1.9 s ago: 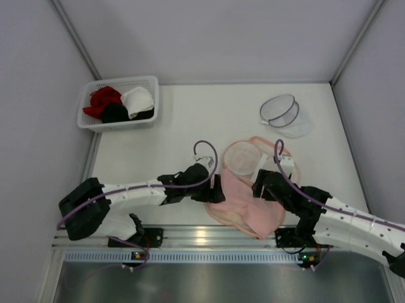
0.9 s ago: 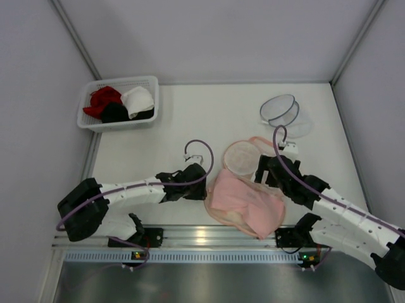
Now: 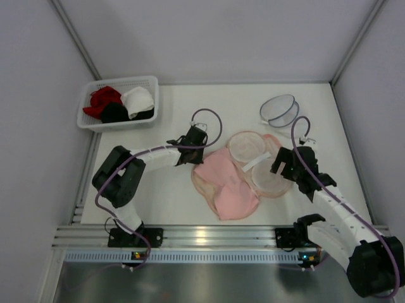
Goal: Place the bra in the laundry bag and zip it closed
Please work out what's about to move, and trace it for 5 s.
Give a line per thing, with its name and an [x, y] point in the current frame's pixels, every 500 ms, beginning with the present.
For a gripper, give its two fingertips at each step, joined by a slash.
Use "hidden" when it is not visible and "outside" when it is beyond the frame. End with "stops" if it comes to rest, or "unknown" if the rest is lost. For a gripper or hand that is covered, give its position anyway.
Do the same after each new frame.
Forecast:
pink bra: [227, 184] [221, 175] [223, 172] [226, 173] [226, 173] [226, 173] [226, 174] [225, 174] stops
peach patterned laundry bag: [242, 174] [239, 168] [240, 166] [242, 166] [239, 165] [231, 166] [226, 169] [224, 172] [226, 172] stops
robot's left gripper: [199, 159]/[199, 160] [201, 144]/[201, 144] [197, 137]/[204, 139] [186, 152]/[196, 152] [193, 173]/[199, 172] [200, 167]/[204, 166] [193, 165]/[199, 163] [186, 154]/[199, 154] [203, 178]/[218, 179] [208, 181]/[213, 181] [215, 178]/[215, 178]
robot's right gripper: [273, 166]/[293, 173] [273, 168]/[292, 176] [278, 165]/[292, 173] [286, 164]/[286, 164] [277, 149]/[277, 149] [239, 160]/[239, 160] [224, 172]/[231, 168] [231, 177]/[250, 171] [255, 193]/[261, 194] [261, 195]/[261, 195] [257, 194]/[257, 194]

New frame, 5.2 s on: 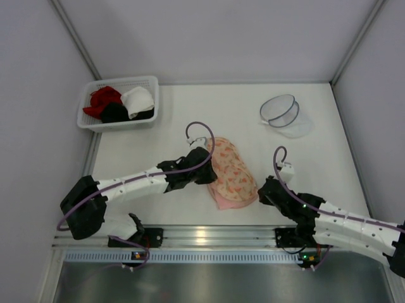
pink bra: [228, 176] [228, 176] [228, 176] [227, 175] [227, 175] [227, 172] [228, 169] [227, 168] stops
peach patterned laundry bag: [230, 173] [229, 173] [228, 173] [228, 172] [228, 171] [229, 168] [231, 165] [230, 163] [228, 161] [226, 161] [224, 161]
robot's left gripper: [216, 178]/[216, 178] [217, 176]/[217, 176] [218, 172]/[218, 172] [220, 170]/[220, 170] [223, 167]/[223, 167] [227, 162]/[227, 162] [228, 156]/[228, 156] [230, 155]/[230, 155] [226, 158]/[226, 158] [220, 157]/[220, 157] [219, 156]/[219, 156]
robot's right gripper: [259, 191]/[259, 191] [260, 189]/[260, 189] [256, 191]/[256, 191] [260, 193]/[260, 193] [256, 191]/[256, 191] [252, 191]/[252, 191] [255, 192]/[255, 192] [256, 189]/[256, 189] [251, 183]/[251, 183] [250, 177]/[251, 177] [265, 180]/[266, 181]

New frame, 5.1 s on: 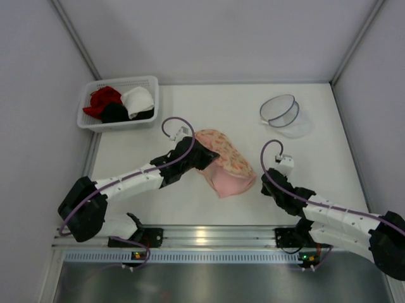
pink bra: [223, 168] [223, 168] [223, 168] [223, 168] [223, 168] [226, 166] [229, 164] [231, 162] stops
peach patterned laundry bag: [224, 162] [224, 162] [223, 162] [223, 161] [223, 161] [225, 160] [228, 158] [230, 157] stops
robot's left gripper: [219, 156]/[219, 156] [219, 156]/[219, 156] [219, 156]/[219, 156] [218, 157]/[218, 157] [222, 152]/[222, 152] [228, 144]/[228, 144] [237, 140]/[237, 140] stops
robot's right gripper: [263, 182]/[264, 183] [257, 173]/[260, 174] [253, 176]/[256, 176] [251, 175]/[251, 175] [252, 180]/[252, 180] [255, 176]/[263, 178] [254, 173]/[261, 175] [256, 169]/[262, 171] [259, 164]/[266, 166] [260, 166]/[264, 167] [257, 164]/[257, 164]

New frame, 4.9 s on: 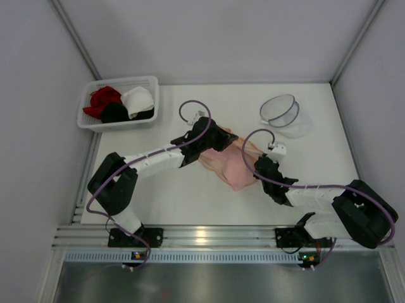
pink bra: [231, 161] [232, 158] [233, 158] [229, 163] [217, 170] [215, 172] [215, 172] [215, 173] [215, 175] [217, 177] [221, 176]
peach patterned laundry bag: [230, 157] [232, 153] [233, 151] [231, 159] [221, 168] [220, 169] [219, 170] [219, 171] [218, 172] [219, 174] [224, 174]
robot's left gripper: [237, 137]/[237, 137] [239, 140]/[239, 140] [232, 145]/[232, 145] [220, 164]/[220, 164] [205, 172]/[205, 172] [185, 169]/[201, 168] [173, 193]/[180, 191] [183, 195]/[187, 194] [190, 197]/[192, 196] [200, 195]/[203, 194] [214, 187]/[215, 186]
robot's right gripper: [259, 164]/[259, 164] [250, 166]/[252, 166] [248, 151]/[263, 152] [253, 162]/[270, 163] [247, 169]/[263, 170] [236, 174]/[251, 173] [198, 164]/[214, 156] [194, 172]/[205, 166] [204, 168]/[204, 168] [209, 168]/[209, 168] [215, 170]/[215, 170]

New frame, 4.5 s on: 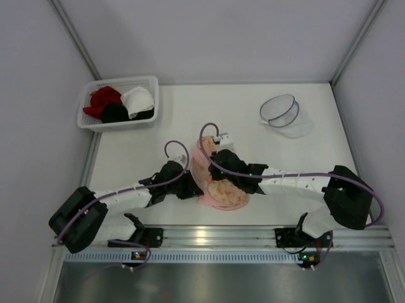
pink bra: [217, 177] [222, 176] [224, 176] [223, 176] [223, 177] [226, 178] [225, 179] [223, 179] [222, 179] [218, 178] [214, 178]
peach patterned laundry bag: [220, 174] [224, 174] [227, 174] [226, 174] [226, 174] [230, 175] [230, 176] [228, 176] [226, 177] [222, 176] [218, 174]
robot's left gripper: [201, 195]/[203, 194] [214, 186]/[215, 186] [219, 191]/[221, 190] [207, 177]/[213, 176] [208, 200]/[211, 200] [216, 198]/[218, 198] [204, 178]/[206, 177] [193, 155]/[195, 154] [181, 167]/[183, 166] [185, 195]/[187, 194] [193, 199]/[194, 199]
robot's right gripper: [209, 168]/[209, 168] [216, 170]/[216, 170] [218, 166]/[218, 166] [219, 167]/[219, 167] [221, 166]/[221, 166] [226, 168]/[226, 168] [222, 168]/[222, 168] [208, 159]/[208, 159] [215, 166]/[215, 166] [212, 166]/[212, 166] [209, 164]/[209, 164]

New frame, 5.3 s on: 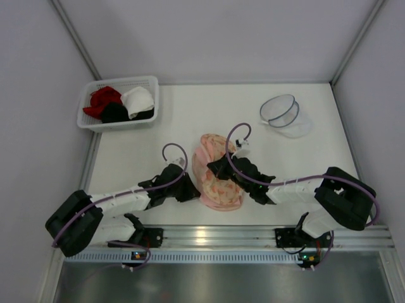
pink bra: [214, 177] [214, 177] [213, 177] [209, 178] [205, 178] [203, 177] [203, 177] [204, 177] [202, 163] [200, 164] [204, 164]
peach patterned laundry bag: [218, 172] [220, 172] [222, 173] [223, 175] [224, 176] stops
robot's left gripper: [200, 196]/[201, 196] [206, 187]/[207, 186] [203, 171]/[207, 170] [196, 171]/[207, 168] [199, 174]/[210, 172] [193, 159]/[205, 157] [188, 162]/[199, 161] [197, 171]/[205, 171] [202, 159]/[202, 159] [201, 161]/[201, 161] [204, 158]/[204, 158]
robot's right gripper: [209, 164]/[209, 164] [209, 166]/[209, 166] [215, 164]/[215, 164] [235, 164]/[235, 164] [252, 177]/[271, 179] [254, 165]/[276, 165] [243, 173]/[263, 173] [243, 169]/[263, 170] [241, 166]/[260, 167] [228, 149]/[244, 149] [218, 151]/[231, 154]

